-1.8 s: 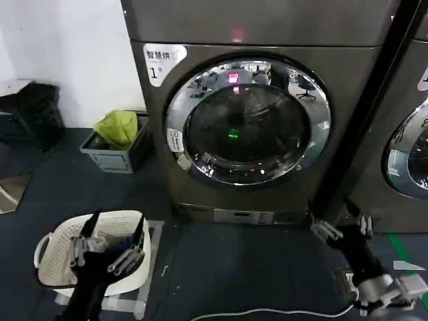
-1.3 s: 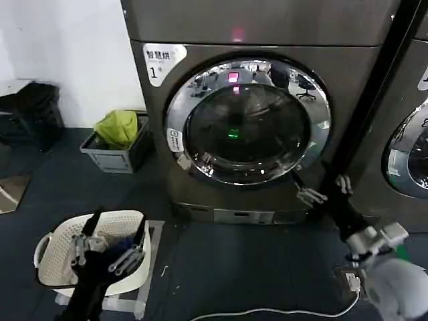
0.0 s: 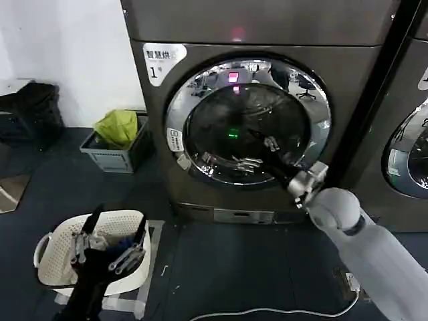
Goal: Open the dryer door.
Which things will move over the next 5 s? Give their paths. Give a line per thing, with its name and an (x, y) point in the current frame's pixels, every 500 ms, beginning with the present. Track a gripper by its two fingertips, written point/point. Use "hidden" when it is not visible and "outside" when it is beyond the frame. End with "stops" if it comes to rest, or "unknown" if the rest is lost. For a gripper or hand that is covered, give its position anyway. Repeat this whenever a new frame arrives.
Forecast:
round glass dryer door with chrome rim: (248, 122) (248, 122) (248, 122) (248, 122) (248, 122) (248, 122) (248, 122) (247, 126) (244, 134) (246, 143) (251, 154)
left gripper: (102, 205)/(146, 215) (102, 204)/(146, 215) (102, 204)/(145, 214) (102, 204)/(145, 214) (102, 204)/(145, 215) (101, 204)/(144, 214) (99, 205)/(142, 213) (100, 205)/(142, 213) (101, 195)/(140, 203) (98, 177)/(134, 187) (104, 160)/(136, 172)
right gripper: (217, 157)/(248, 130) (203, 149)/(233, 126) (192, 151)/(219, 127) (182, 152)/(208, 129) (173, 152)/(197, 131) (167, 150)/(188, 131) (163, 153)/(183, 131) (162, 162)/(182, 138) (158, 178)/(178, 149) (174, 205)/(185, 161) (199, 226)/(200, 175)

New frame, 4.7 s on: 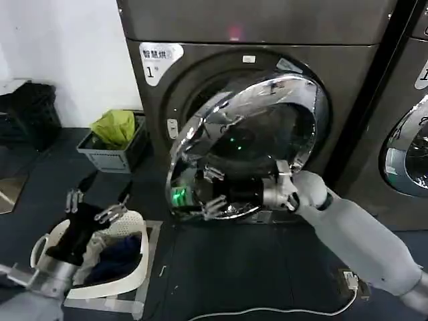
round glass dryer door with chrome rim: (246, 147) (255, 159) (258, 163) (260, 165) (266, 170) (288, 186) (326, 197) (369, 196) (391, 189) (397, 183) (399, 182)
left gripper: (97, 171)/(132, 181) (108, 154)/(140, 166) (141, 146)/(168, 162) (176, 142)/(200, 163) (210, 145)/(232, 170) (247, 153)/(271, 184) (282, 157)/(310, 191) (315, 159)/(344, 194) (339, 162)/(368, 195) (344, 166)/(371, 198) (328, 172)/(354, 205)
right gripper: (181, 215)/(188, 166) (211, 233)/(207, 181) (240, 226)/(234, 182) (279, 222)/(273, 183) (349, 242)/(345, 200) (403, 264)/(402, 220) outside outside outside outside outside

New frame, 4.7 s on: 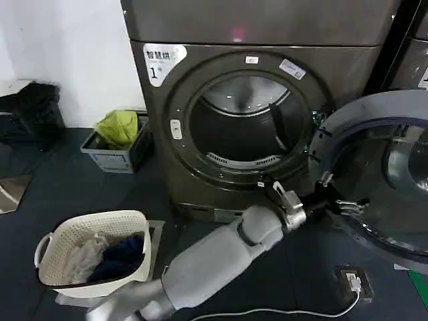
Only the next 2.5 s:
left gripper: (343, 167)/(370, 200) (318, 175)/(344, 208) (254, 187)/(279, 212) (181, 205)/(198, 222) (134, 229)/(136, 245) (113, 238)/(104, 254)

